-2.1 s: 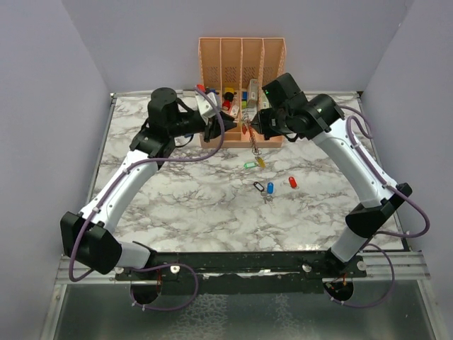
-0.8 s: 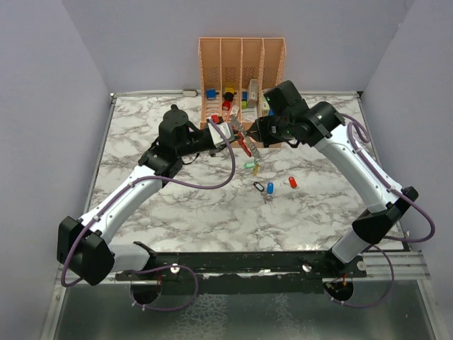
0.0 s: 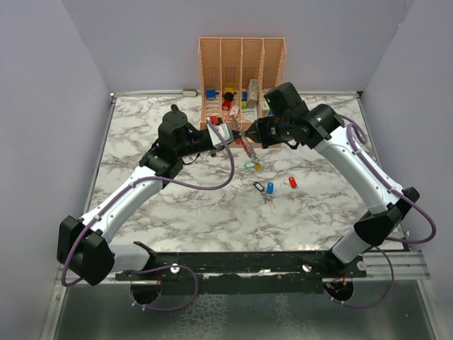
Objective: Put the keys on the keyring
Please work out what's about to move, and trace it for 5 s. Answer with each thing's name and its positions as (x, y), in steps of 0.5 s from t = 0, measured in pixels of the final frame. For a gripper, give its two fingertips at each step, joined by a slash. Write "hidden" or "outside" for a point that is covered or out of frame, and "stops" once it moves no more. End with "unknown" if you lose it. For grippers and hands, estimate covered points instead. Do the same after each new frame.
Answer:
key with yellow tag: (258, 166) (255, 167) (256, 169) (242, 168) (229, 166) (233, 169) (237, 172) (241, 174) (243, 174) hidden (250, 172)
robot's left gripper: (241, 133)/(242, 136) (242, 136)/(242, 136) (239, 137)/(239, 137) (240, 137)/(240, 137) (241, 136)/(241, 136) (241, 135)/(241, 136) (243, 139)/(243, 139) (244, 140)/(244, 141) (249, 147)/(249, 148) (248, 145)/(248, 146) (241, 146)/(242, 148)

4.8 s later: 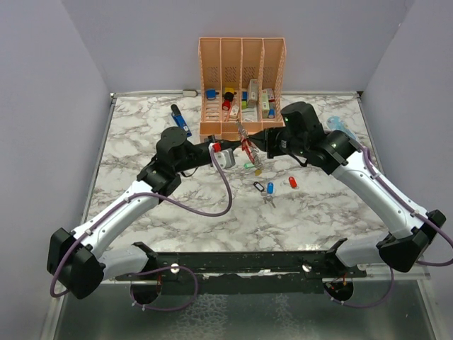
key with yellow tag: (258, 171) (237, 172) (236, 170) hidden (248, 181) (247, 178) (249, 181) (251, 181) stops
robot's left gripper: (242, 142)/(242, 143) (241, 147)/(242, 153) (239, 138)/(242, 150) (241, 139)/(243, 147) (241, 134)/(243, 142) (241, 144)/(242, 150) (241, 144)/(242, 148) (242, 146)/(242, 147) stops

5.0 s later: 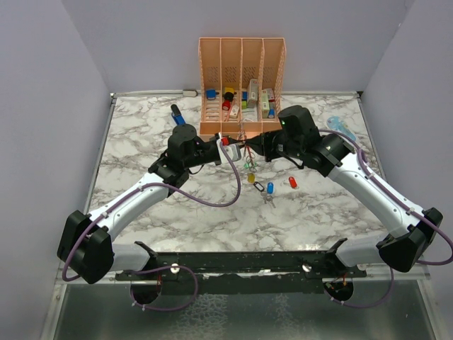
metal keyring with red handle: (246, 146) (247, 151) (245, 166) (243, 184) (239, 194) (237, 199) stops
key with yellow tag: (251, 177) (256, 180) (256, 191) (244, 205) (244, 212) (245, 215) stops
robot's left gripper: (244, 142)/(245, 145) (243, 147)/(243, 147) (240, 158)/(240, 162) (216, 144)/(221, 159) (202, 132)/(210, 147) (213, 164)/(219, 181) (219, 183)/(221, 198) (228, 185)/(228, 198) (227, 193)/(226, 201) (230, 200)/(229, 207) (230, 205)/(230, 207)
robot's right gripper: (246, 142)/(246, 143) (247, 146)/(247, 148) (249, 161)/(249, 162) (245, 177)/(246, 178) (228, 187)/(232, 190) (228, 167)/(248, 173) (265, 172)/(275, 173) (275, 175)/(280, 176) (276, 176)/(278, 177) stops

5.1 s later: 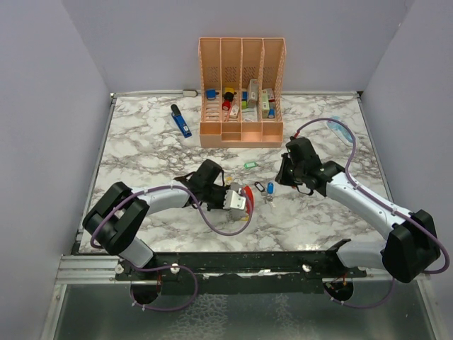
metal keyring with red handle: (240, 200) (243, 199) (247, 193) (244, 192) (242, 193) (238, 194) (240, 195) (240, 195) (236, 199) (231, 207) (228, 212)
key with yellow tag: (245, 217) (239, 218) (250, 212) (250, 210) (250, 209) (239, 213) (240, 213) (239, 214) (236, 215) (232, 218) (230, 220)
robot's left gripper: (230, 206)/(230, 207) (232, 202)/(232, 202) (239, 195)/(239, 195) (241, 191)/(241, 191) (242, 189)/(242, 189) (244, 189)/(244, 189) (245, 190)/(245, 190) (246, 191)/(246, 191) (247, 189)/(247, 189) (231, 177)/(231, 177) (176, 148)/(185, 160)
robot's right gripper: (277, 179)/(278, 179) (277, 179)/(278, 179) (265, 186)/(267, 185) (254, 187)/(254, 186) (250, 187)/(251, 185) (249, 189)/(250, 187) (247, 189)/(249, 187) (246, 191)/(248, 189) (244, 193)/(245, 191) (244, 195)/(245, 193) (215, 205)/(217, 201)

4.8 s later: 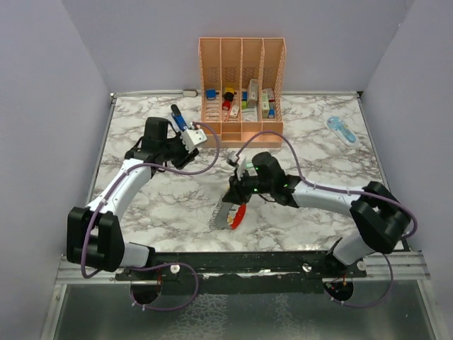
key with yellow tag: (230, 220) (230, 220) (230, 220) (229, 221) (229, 221) (228, 221) (221, 225) (213, 226) stops
robot's left gripper: (190, 150)/(195, 159) (163, 149)/(174, 161) (159, 149)/(171, 160) (159, 149)/(171, 160) (159, 150)/(171, 161) (159, 151)/(172, 162) (165, 132)/(178, 143) (199, 150)/(204, 158) (195, 157)/(198, 163) (146, 143)/(156, 149) (141, 140)/(152, 145)
robot's right gripper: (223, 200)/(225, 196) (211, 213)/(213, 209) (212, 216)/(213, 214) (210, 218)/(211, 215) (212, 217)/(213, 215) (214, 215)/(214, 214) (216, 201)/(217, 200) (216, 192)/(217, 191) (214, 191)/(216, 189) (210, 211)/(212, 207) (209, 207)/(210, 205)

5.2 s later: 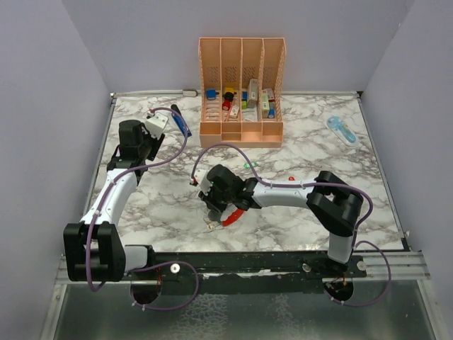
robot's left gripper: (141, 140)/(152, 145) (142, 140)/(153, 146) (143, 140)/(154, 146) (146, 141)/(157, 147) (148, 141)/(159, 147) (149, 142)/(159, 147) (155, 139)/(165, 145) stops
robot's right gripper: (208, 208)/(209, 205) (208, 208)/(209, 205) (206, 209)/(207, 207) (204, 212)/(204, 210) (205, 216)/(206, 213) (206, 215)/(206, 215) (203, 206)/(204, 202) (204, 211)/(204, 209) (206, 211)/(207, 208) (209, 213)/(210, 210) (212, 215)/(213, 212)

